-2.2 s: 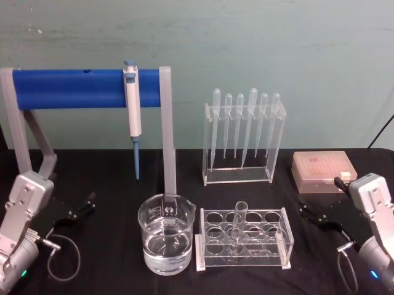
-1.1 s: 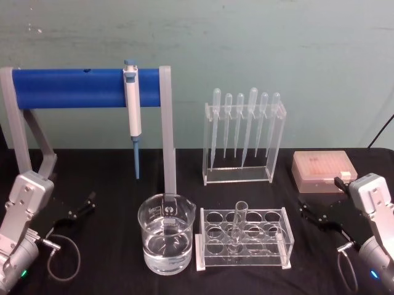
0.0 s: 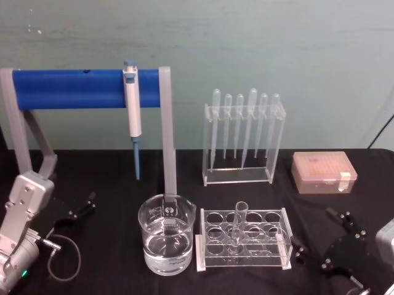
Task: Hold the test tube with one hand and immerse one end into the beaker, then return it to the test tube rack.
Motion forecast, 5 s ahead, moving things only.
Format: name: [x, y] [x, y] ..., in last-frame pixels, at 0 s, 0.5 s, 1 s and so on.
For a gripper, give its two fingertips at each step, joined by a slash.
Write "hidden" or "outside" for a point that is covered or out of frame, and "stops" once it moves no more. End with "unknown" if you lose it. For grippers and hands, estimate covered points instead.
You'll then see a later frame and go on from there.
glass test tube: [238, 227] [238, 227] [238, 227] [238, 227] [237, 227] [239, 221] [244, 205] [245, 192] stops
robot's right gripper: [293, 240]/[327, 212] [228, 248]/[260, 214] [213, 232]/[248, 199] [227, 226]/[257, 200] [229, 221]/[243, 209] [236, 215]/[245, 208] [243, 195]/[252, 188] [245, 177]/[254, 171] [245, 173]/[254, 166] [246, 176]/[254, 169] [245, 176]/[253, 170]

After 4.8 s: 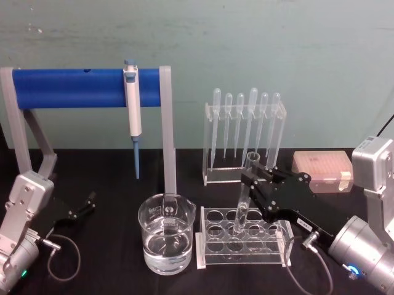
glass test tube: [246, 192] [246, 192] [220, 178] [183, 169] [169, 183] [167, 201] [168, 210] stops
robot's right gripper: [245, 176]/[253, 170] [245, 176]/[253, 170] [223, 158]/[231, 151] [174, 150]/[182, 142] [164, 168]/[172, 160] [163, 190]/[170, 182] [163, 199]/[171, 192] stops

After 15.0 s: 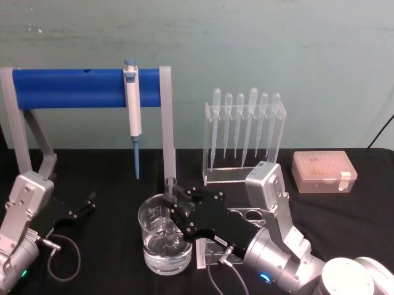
glass test tube: [170, 212] [170, 212] [170, 212] [170, 212] [170, 212] [170, 212] [170, 212] [170, 212] [170, 211] [170, 188] [170, 161]
robot's right gripper: [166, 199]/[174, 192] [166, 199]/[174, 192] [166, 199]/[174, 192] [166, 199]/[174, 192] [166, 199]/[174, 192] [166, 199]/[174, 192] [166, 199]/[174, 192] [166, 199]/[174, 192] [166, 199]/[174, 192] [165, 172]/[173, 164] [166, 146]/[175, 138]

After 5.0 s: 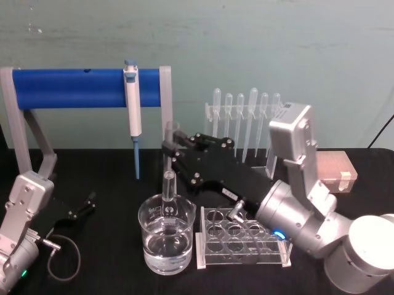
glass test tube: [170, 161] [216, 158] [247, 184] [246, 196] [242, 204] [239, 211] [241, 216] [239, 220] [235, 224] stops
robot's right gripper: [166, 146]/[175, 138] [216, 144]/[224, 136] [247, 170]/[256, 163] [244, 183]/[252, 176] [240, 192]/[248, 185] [237, 199]/[245, 192] [239, 206]/[246, 200] [235, 208]/[248, 198] [249, 177]/[283, 154] [302, 186]/[344, 164] [316, 218]/[353, 193]

